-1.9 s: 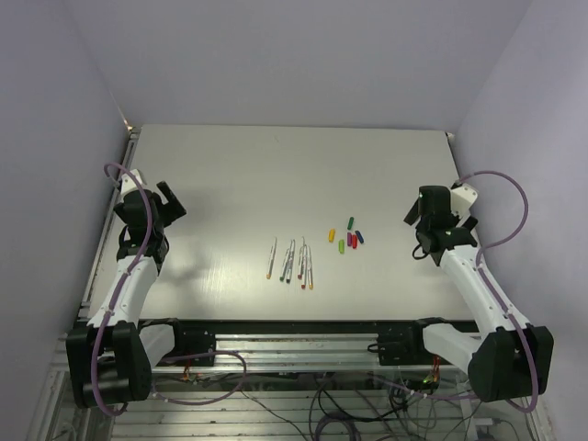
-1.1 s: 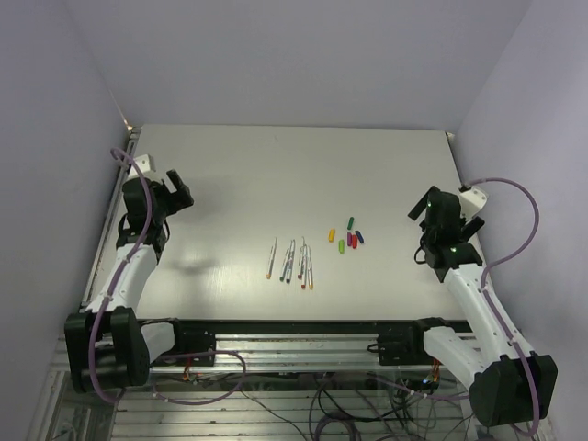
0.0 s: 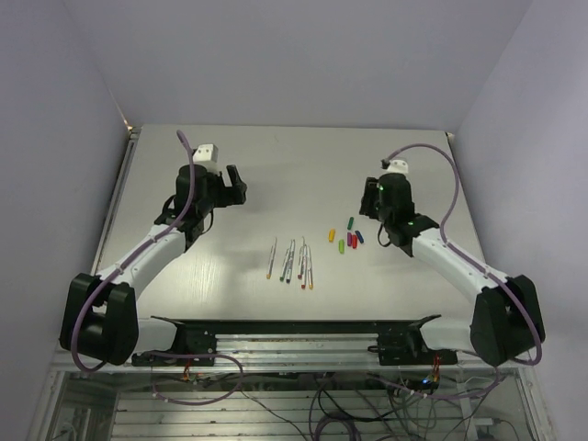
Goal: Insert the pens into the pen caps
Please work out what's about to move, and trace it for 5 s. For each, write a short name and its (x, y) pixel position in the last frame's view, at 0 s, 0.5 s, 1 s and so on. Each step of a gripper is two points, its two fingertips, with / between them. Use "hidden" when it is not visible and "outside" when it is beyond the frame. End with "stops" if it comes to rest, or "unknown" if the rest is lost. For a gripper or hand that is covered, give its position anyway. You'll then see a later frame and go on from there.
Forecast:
robot's left gripper: (218, 187)/(244, 185) (199, 192)/(224, 186) (216, 194)/(243, 193) (222, 206)/(249, 207) (247, 229)/(272, 238) (258, 247)/(277, 255) (259, 252)/(275, 259) (260, 252)/(273, 257) (263, 258)/(275, 262) (265, 263)/(278, 267) (274, 262)/(274, 262)
robot's right gripper: (365, 199)/(377, 200) (341, 198)/(348, 197) (317, 228)/(326, 225) (321, 230)/(331, 229) (352, 214)/(366, 217) (373, 209)/(386, 214) (372, 207)/(385, 212) (372, 208)/(385, 212) (375, 207)/(387, 212) stops

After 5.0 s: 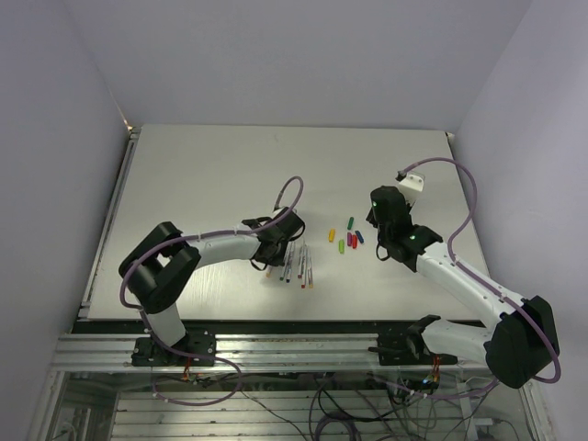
white pen with yellow end: (273, 257) (269, 250) (264, 224) (254, 212) (255, 212) (257, 211) (258, 210) (259, 209) (264, 208) (277, 199) (289, 193)
yellow pen cap: (332, 235) (332, 235) (332, 235) (332, 235) (332, 235) (332, 235) (332, 235) (333, 235) (333, 226) (331, 187) (325, 173)
robot's left gripper: (274, 262)/(274, 262) (266, 254)/(266, 254) (264, 226)/(264, 226) (251, 217)/(251, 217) (253, 216)/(253, 216) (255, 216)/(255, 216) (257, 215)/(257, 215) (257, 214)/(257, 214) (262, 214)/(262, 214) (280, 203)/(280, 203) (301, 193)/(301, 193)
robot's right gripper: (378, 206)/(390, 211) (374, 211)/(381, 213) (347, 213)/(357, 214) (328, 221)/(336, 222) (326, 222)/(336, 223) (327, 230)/(337, 231) (328, 232)/(335, 232) (332, 234)/(335, 234) (331, 230)/(332, 230) (331, 174)/(333, 174) (324, 150)/(325, 150)

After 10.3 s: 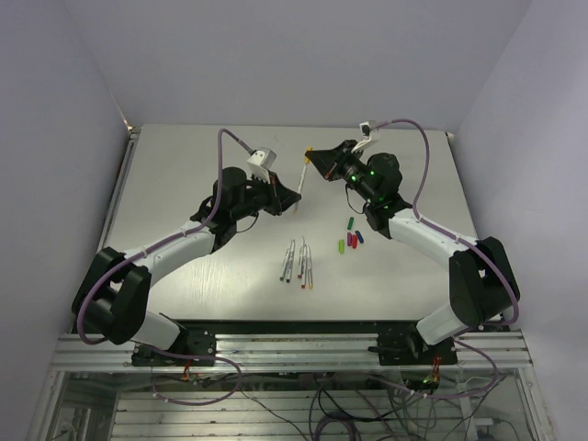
white pen with yellow end: (300, 188) (300, 186) (299, 183) (298, 180) (292, 176) (282, 171) (276, 185) (272, 191) (280, 179) (280, 175) (268, 185)
yellow pen cap: (308, 155) (305, 157) (301, 158) (297, 158) (291, 154) (283, 148) (277, 163) (275, 170) (283, 159) (284, 156) (271, 166)
robot's left gripper: (299, 196)/(299, 196) (299, 194)/(299, 194) (298, 190)/(298, 190) (298, 186)/(298, 186) (292, 185)/(292, 185) (283, 176)/(283, 176) (275, 189)/(275, 189) (268, 195)/(268, 195) (282, 178)/(282, 178) (284, 179)/(284, 179) (267, 183)/(267, 183)
robot's right gripper: (308, 153)/(309, 152) (307, 154)/(308, 154) (300, 159)/(301, 159) (299, 158)/(300, 158) (290, 161)/(291, 161) (293, 149)/(305, 147) (333, 136)/(360, 143) (349, 150)/(376, 158) (346, 155)/(367, 160) (341, 153)/(358, 156) (339, 158)/(356, 162)

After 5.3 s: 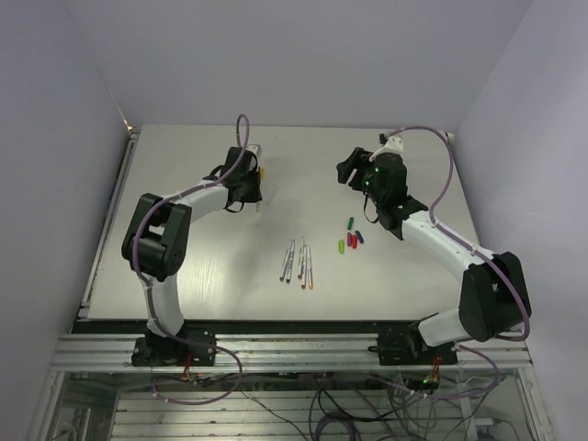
white pen with yellow end: (260, 192) (251, 194) (244, 196) stops
yellow pen cap: (262, 174) hidden hidden hidden hidden (245, 181) stops
robot's left gripper: (260, 196)/(260, 196) (245, 200)/(245, 200) (242, 200)/(247, 200) (238, 192)/(246, 191) (254, 210)/(262, 211) (276, 234)/(283, 238) (282, 247)/(289, 252) (284, 260)/(291, 265) (280, 259)/(288, 264) stops
robot's right gripper: (339, 165)/(357, 169) (339, 167)/(357, 171) (337, 169)/(355, 173) (338, 169)/(356, 174) (345, 178)/(364, 183) (346, 182)/(366, 187) (347, 184)/(366, 189) stops

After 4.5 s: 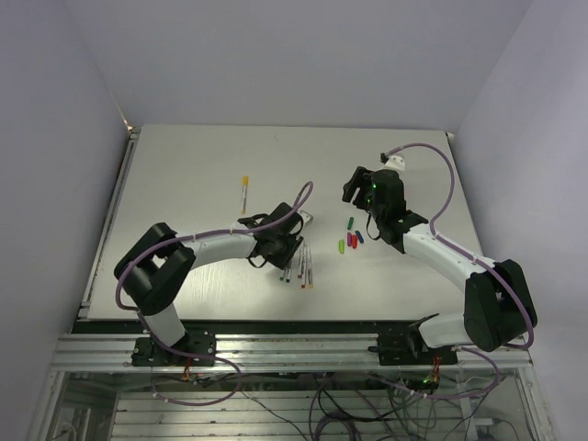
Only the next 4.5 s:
white pen with green end: (287, 262) (283, 260) (282, 259) (278, 259) (277, 258) (278, 237) (285, 218) (286, 210) stops
robot's left gripper: (280, 260)/(288, 265) (279, 259)/(286, 263) (278, 257)/(283, 260) (277, 263)/(277, 263) (277, 261)/(277, 261) (278, 237)/(278, 237) (287, 216)/(287, 216) stops
robot's right gripper: (345, 186)/(365, 191) (345, 187)/(365, 192) (347, 186)/(367, 191) (348, 187)/(369, 193) (351, 192)/(369, 197) (350, 200)/(368, 205) (350, 212)/(361, 215) (349, 213)/(359, 216) (348, 216)/(358, 219) (346, 219)/(355, 221)

